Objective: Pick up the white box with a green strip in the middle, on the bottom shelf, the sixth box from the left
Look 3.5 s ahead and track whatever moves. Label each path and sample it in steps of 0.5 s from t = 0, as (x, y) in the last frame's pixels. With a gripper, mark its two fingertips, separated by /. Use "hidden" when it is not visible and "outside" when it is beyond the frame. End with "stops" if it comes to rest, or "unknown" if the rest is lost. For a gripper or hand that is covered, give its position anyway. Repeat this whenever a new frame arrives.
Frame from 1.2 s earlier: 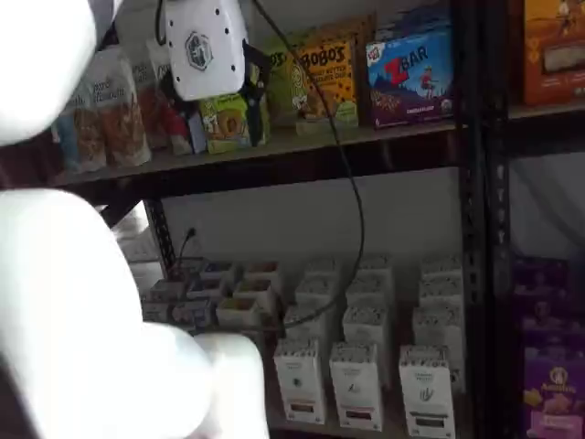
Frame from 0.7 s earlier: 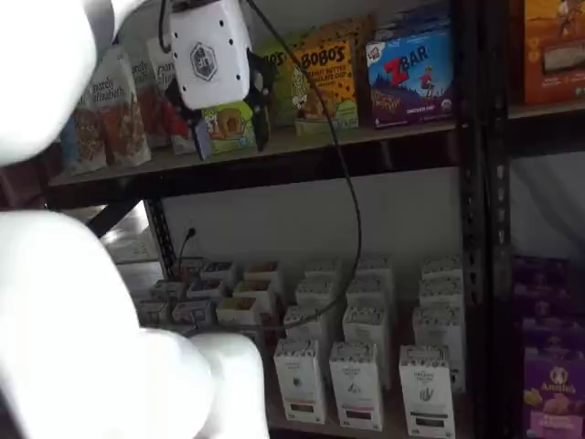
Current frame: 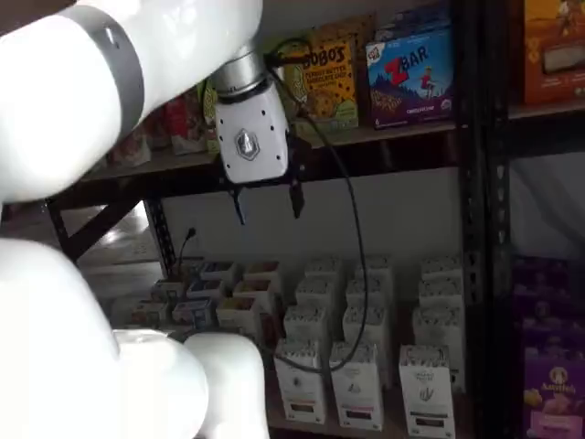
gripper: (248, 215)/(297, 209) (272, 265)/(317, 260) (297, 302)/(341, 298) (312, 331)/(355, 333) (331, 370)/(373, 369) (339, 379)/(378, 379) (350, 381)/(388, 381) (367, 373)/(404, 373)

